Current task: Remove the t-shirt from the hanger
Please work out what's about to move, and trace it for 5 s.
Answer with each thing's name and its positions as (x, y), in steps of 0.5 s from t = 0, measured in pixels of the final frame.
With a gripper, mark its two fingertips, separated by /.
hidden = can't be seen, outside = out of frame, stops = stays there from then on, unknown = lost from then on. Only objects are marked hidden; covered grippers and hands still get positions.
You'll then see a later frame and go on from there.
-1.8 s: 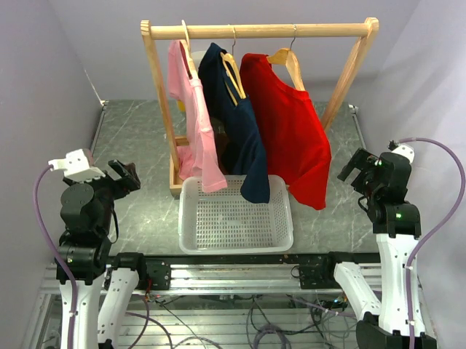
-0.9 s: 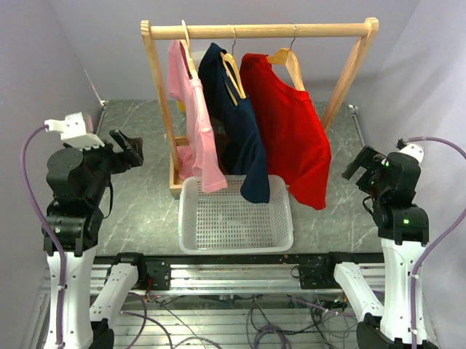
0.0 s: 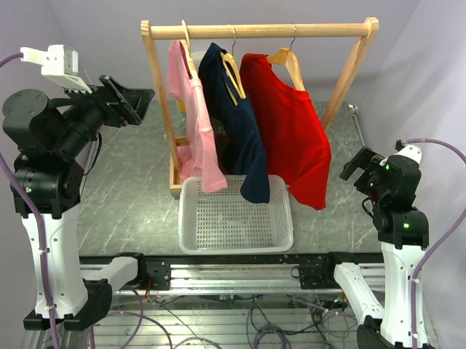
pink t-shirt: (196, 128) (196, 128) (196, 128) (196, 128) (196, 129) (192, 128) (189, 116) (182, 124) (174, 147) (168, 166) (162, 178)
cream plastic hanger: (191, 70) (191, 70) (191, 70) (191, 70) (191, 70) (189, 72) (184, 65) (172, 79) (165, 108) (160, 129) (160, 140)
robot's left gripper: (126, 89)/(153, 90) (147, 65)/(169, 69) (177, 65)/(206, 68) (179, 64)/(209, 64) (180, 62)/(209, 61) (195, 60)/(197, 60) (189, 52)/(192, 52) (176, 65)/(178, 65) (174, 98)/(176, 99) (164, 122)/(166, 122) (167, 135)/(169, 136)
robot's right gripper: (347, 164)/(374, 179) (344, 163)/(371, 177) (347, 162)/(376, 176) (348, 162)/(376, 176) (349, 163)/(377, 176) (348, 163)/(377, 177) (345, 163)/(374, 176) (345, 161)/(373, 173) (348, 156)/(378, 168) (351, 141)/(383, 151) (347, 96)/(378, 104)

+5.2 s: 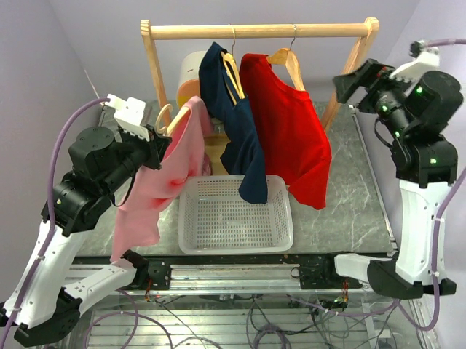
pink t-shirt: (160, 182) (159, 185) (158, 185) (157, 186) (157, 184) (157, 183) (156, 187) (163, 189) (171, 190) (177, 189) (179, 189)
cream plastic hanger: (162, 144) (167, 146) (162, 147) (158, 147) (159, 148) (159, 153) (159, 158) (161, 154) (170, 131) (176, 130) (182, 129)
robot's left gripper: (168, 137)/(170, 138) (176, 142)/(177, 143) (167, 138)/(169, 139) (167, 140)/(169, 140) (166, 141)/(168, 142) (169, 151)/(171, 152) (163, 155)/(164, 157) (161, 150)/(163, 151) (172, 124)/(174, 125) (180, 120)/(182, 121) (186, 122)/(188, 122)
robot's right gripper: (335, 78)/(365, 84) (213, 120)/(247, 105) (194, 131)/(224, 119) (181, 128)/(206, 119) (200, 114)/(201, 114) (235, 87)/(236, 87) (227, 108)/(228, 108) (224, 124)/(225, 124) (191, 145)/(191, 145) (183, 169)/(186, 166) (175, 167)/(186, 157)

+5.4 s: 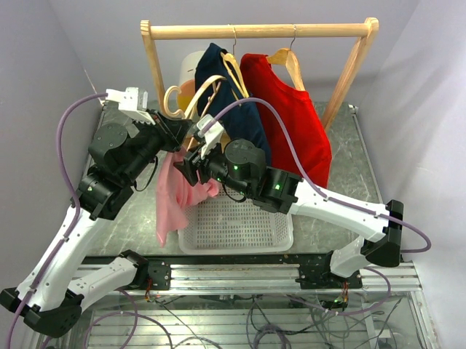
pink t-shirt: (181, 190) (181, 189) (175, 208) (180, 209) (208, 209) (275, 166) (254, 161) (216, 192) (219, 210) (232, 218) (235, 223)
cream plastic hanger: (186, 129) (183, 124) (178, 115) (170, 114) (167, 120) (169, 119) (171, 120) (172, 121) (173, 123) (174, 124) (175, 110)
robot's left gripper: (188, 120)/(190, 120) (186, 117)/(188, 117) (178, 106)/(181, 106) (171, 104)/(174, 104) (169, 107)/(171, 107) (172, 109)/(175, 109) (174, 108)/(177, 108) (176, 108)/(178, 108) (176, 109)/(179, 109) (181, 112)/(183, 113) (174, 92)/(177, 92)
robot's right gripper: (175, 163)/(187, 151) (171, 164)/(172, 163) (151, 223)/(151, 222) (170, 199)/(170, 198) (217, 151)/(218, 149) (298, 71)/(299, 69) (252, 85)/(253, 84) (200, 148)/(201, 147) (213, 158)/(213, 157) (239, 194)/(250, 189) (241, 192)/(252, 187)

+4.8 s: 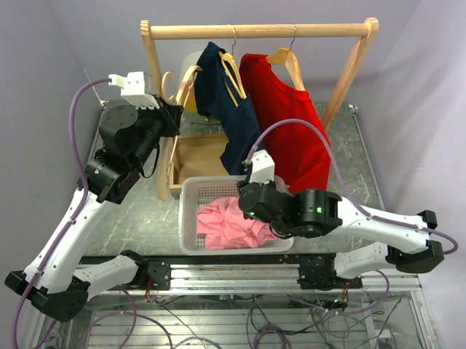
cream plastic hanger: (175, 122) (175, 94) (178, 78) (179, 71) (178, 78) (174, 88) stops
robot's left gripper: (179, 106)/(181, 106) (179, 75)/(182, 75) (180, 61)/(182, 60) (181, 51)/(184, 50) (178, 57)/(181, 57) (164, 62)/(189, 56) (158, 76)/(184, 70) (151, 51)/(180, 51) (223, 60)/(248, 66) (224, 60)/(250, 62) (229, 70)/(253, 71)
robot's right gripper: (242, 198)/(254, 194) (233, 192)/(244, 187) (227, 192)/(238, 186) (224, 190)/(235, 185) (220, 191)/(231, 185) (220, 187)/(231, 180) (227, 177)/(239, 171) (256, 154)/(264, 151) (284, 114)/(292, 114) (264, 109)/(272, 109) (251, 117)/(258, 116)

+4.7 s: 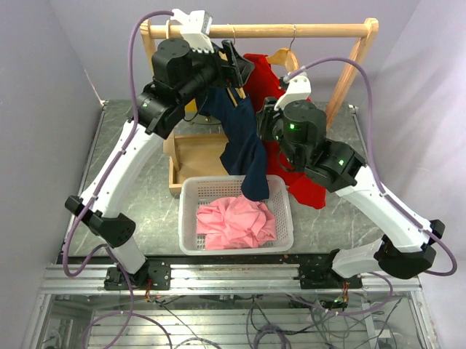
navy t-shirt: (235, 124) (234, 124) (231, 124) (229, 122) (224, 123) (215, 128) (204, 141) (194, 151) (191, 157) (191, 161) (193, 164)
yellow hanger: (233, 76) (231, 77) (228, 77) (226, 76) (220, 75) (210, 77) (201, 93) (194, 103) (192, 110) (192, 115) (195, 119)
robot's left gripper: (229, 64)/(254, 65) (229, 72)/(250, 72) (231, 73)/(241, 73) (230, 71)/(231, 72) (226, 70)/(227, 70) (209, 67)/(210, 67) (208, 92)/(209, 92) (195, 100)/(197, 100) (197, 106)/(198, 106) (198, 112)/(199, 113) (201, 114)/(202, 114)
robot's right gripper: (258, 113)/(266, 112) (249, 117)/(256, 116) (246, 122)/(253, 122) (246, 125)/(253, 124) (250, 126)/(257, 125) (252, 125)/(260, 124) (246, 112)/(263, 111) (228, 98)/(251, 96) (225, 97)/(249, 96) (221, 101)/(241, 100) (234, 103)/(235, 103)

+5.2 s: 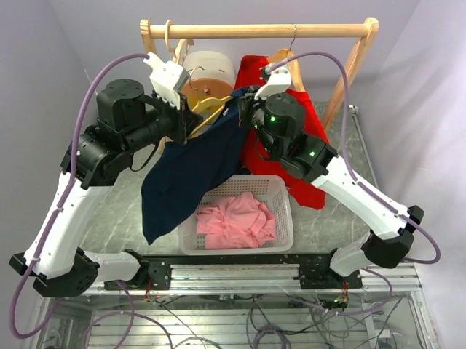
navy t-shirt: (195, 165) (212, 154) (216, 157) (212, 162) (212, 168) (205, 177) (204, 176) (204, 184) (205, 191) stops
yellow hanger: (197, 121) (209, 126) (216, 130) (215, 131) (213, 122) (210, 100) (220, 77) (221, 68) (218, 65) (214, 68) (201, 86)
robot's left gripper: (202, 118)/(203, 118) (203, 134)/(204, 134) (204, 142)/(205, 143) (200, 142)/(201, 142) (200, 135)/(201, 135) (201, 110)/(202, 110) (215, 85)/(216, 85) (217, 70)/(218, 71) (213, 65)/(214, 65) (212, 68)/(214, 68) (191, 69)/(216, 72)
robot's right gripper: (240, 98)/(241, 98) (280, 77)/(281, 77) (285, 82)/(286, 82) (284, 101)/(285, 101) (271, 119)/(272, 119) (220, 152)/(220, 152) (199, 194)/(199, 194) (219, 209)/(219, 208) (219, 210)/(219, 209) (218, 209)/(219, 208) (219, 195)/(219, 195)

